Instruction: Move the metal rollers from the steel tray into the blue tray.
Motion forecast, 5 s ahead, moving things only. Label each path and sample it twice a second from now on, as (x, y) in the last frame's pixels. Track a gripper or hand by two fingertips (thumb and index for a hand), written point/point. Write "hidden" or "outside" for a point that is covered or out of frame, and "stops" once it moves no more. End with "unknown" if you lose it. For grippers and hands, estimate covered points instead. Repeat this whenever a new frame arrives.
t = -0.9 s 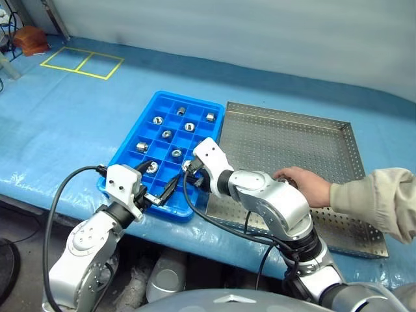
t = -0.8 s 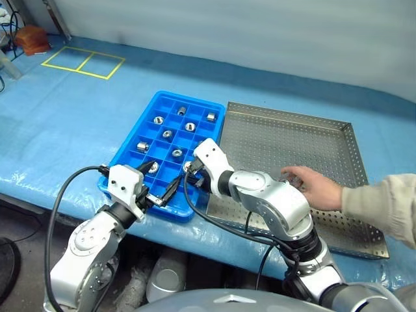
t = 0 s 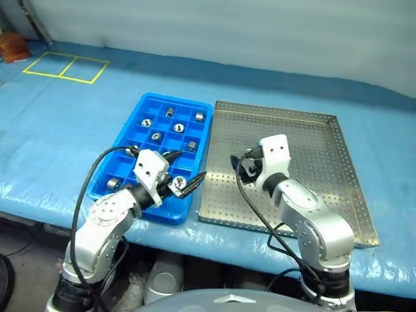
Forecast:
large metal roller: (255, 171) (249, 173) (249, 172) (239, 160) (214, 150) (183, 165) (180, 183) (178, 190) (150, 200) (133, 207) (133, 207)
small metal roller: (179, 183) hidden hidden hidden hidden hidden hidden (211, 177) (178, 183) (158, 187) (158, 187)
left gripper: (182, 151)/(207, 172) (202, 155)/(222, 178) (203, 155)/(224, 177) (191, 157)/(214, 176) (168, 159)/(194, 175) (139, 167)/(167, 179) (137, 165)/(165, 177) (147, 143)/(176, 161) (176, 121)/(199, 140) (188, 121)/(209, 139) (184, 127)/(207, 145)
right gripper: (231, 155)/(259, 148) (244, 162)/(265, 160) (240, 167)/(258, 163) (231, 159)/(246, 153) (206, 152)/(221, 144) (176, 170)/(191, 159) (171, 187)/(188, 174) (182, 171)/(204, 152) (218, 161)/(245, 146) (239, 166)/(268, 156) (239, 169)/(268, 159)

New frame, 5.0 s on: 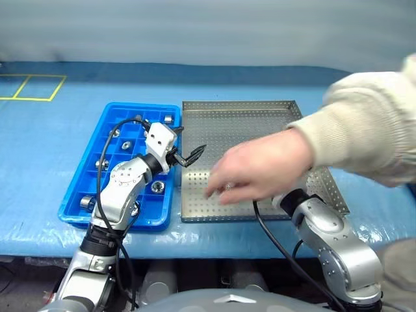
large metal roller: (133, 207) (133, 207) (133, 207) (133, 207) (133, 207) (133, 207) (134, 207) (135, 206) (135, 206) (141, 203) (152, 197)
small metal roller: (158, 187) hidden hidden (191, 162) (212, 154) (222, 154) (225, 155) (225, 156) (224, 156) (198, 143) (191, 160)
left gripper: (184, 127)/(207, 145) (183, 127)/(203, 144) (161, 122)/(185, 136) (148, 118)/(174, 132) (159, 121)/(184, 136) (173, 125)/(197, 141) (181, 130)/(203, 147) (179, 137)/(202, 154) (176, 142)/(198, 157) (140, 141)/(165, 154) (132, 148)/(161, 160)
right gripper: (239, 169)/(268, 159) (238, 170)/(266, 159) (236, 170)/(265, 159) (235, 170)/(263, 159) (234, 168)/(262, 159) (232, 164)/(258, 158) (227, 160)/(248, 154) (223, 158)/(240, 152) (218, 156)/(232, 151) (193, 146)/(205, 138) (183, 164)/(197, 154)
human hand: (220, 201)/(205, 194) (156, 194)/(150, 185) (154, 196)/(146, 177) (190, 162)/(183, 159) outside outside outside outside outside outside outside

